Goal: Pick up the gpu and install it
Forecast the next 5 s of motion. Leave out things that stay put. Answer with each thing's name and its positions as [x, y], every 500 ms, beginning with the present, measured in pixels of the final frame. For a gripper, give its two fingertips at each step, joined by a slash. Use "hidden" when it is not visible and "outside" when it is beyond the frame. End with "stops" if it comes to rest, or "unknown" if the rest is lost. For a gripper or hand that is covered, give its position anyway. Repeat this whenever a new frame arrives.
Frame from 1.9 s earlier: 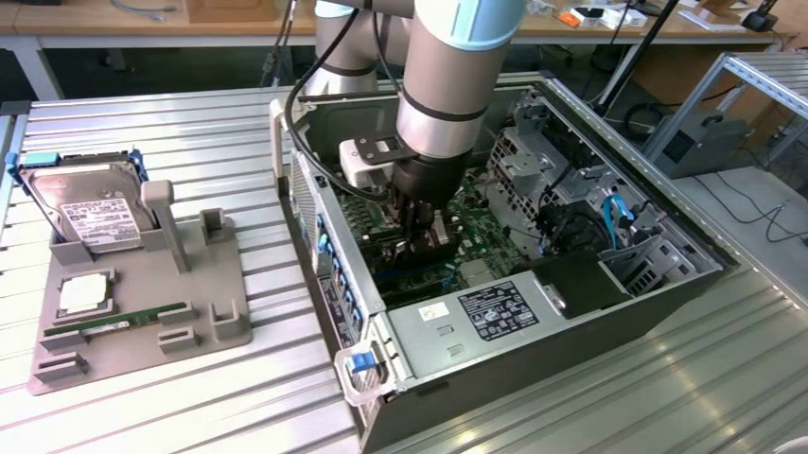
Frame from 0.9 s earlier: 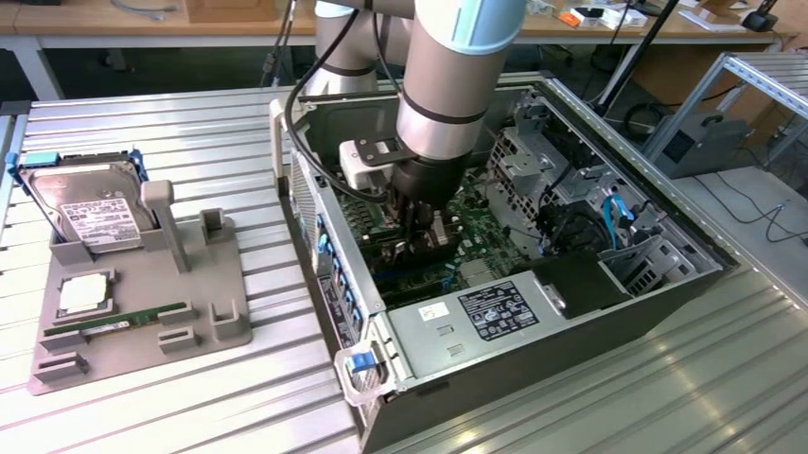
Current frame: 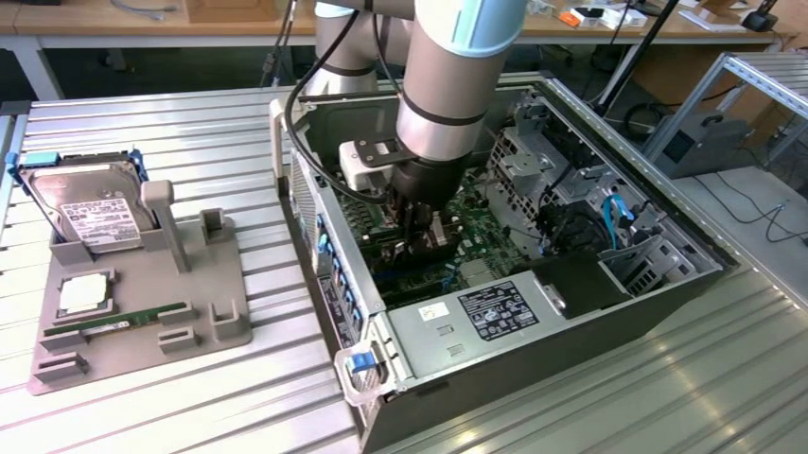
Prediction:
robot gripper: [413, 250]/[410, 242] [414, 255]/[409, 237] [416, 247]/[410, 227] [416, 236]/[411, 220] [415, 223]/[412, 214] [428, 218]/[425, 212] [453, 214]/[451, 208] [459, 214]/[456, 208] [459, 215]/[457, 209] [457, 217]/[454, 211] [442, 223]/[439, 217]

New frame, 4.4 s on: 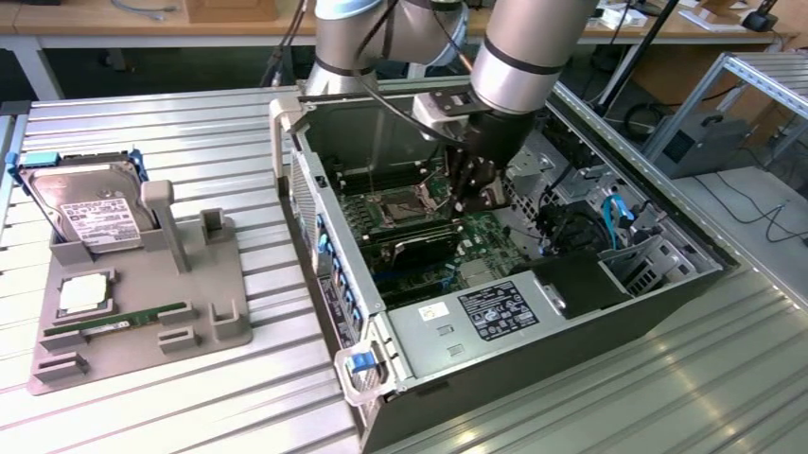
robot gripper: [460, 216]/[457, 209] [445, 222]/[442, 215] [430, 228]/[427, 221] [415, 234]/[412, 227] [400, 240]/[397, 233] [392, 245]/[389, 239] [390, 248]/[388, 242] [400, 244]/[398, 238] [416, 239]/[414, 233] [441, 233]/[439, 226] [466, 226]/[463, 219]

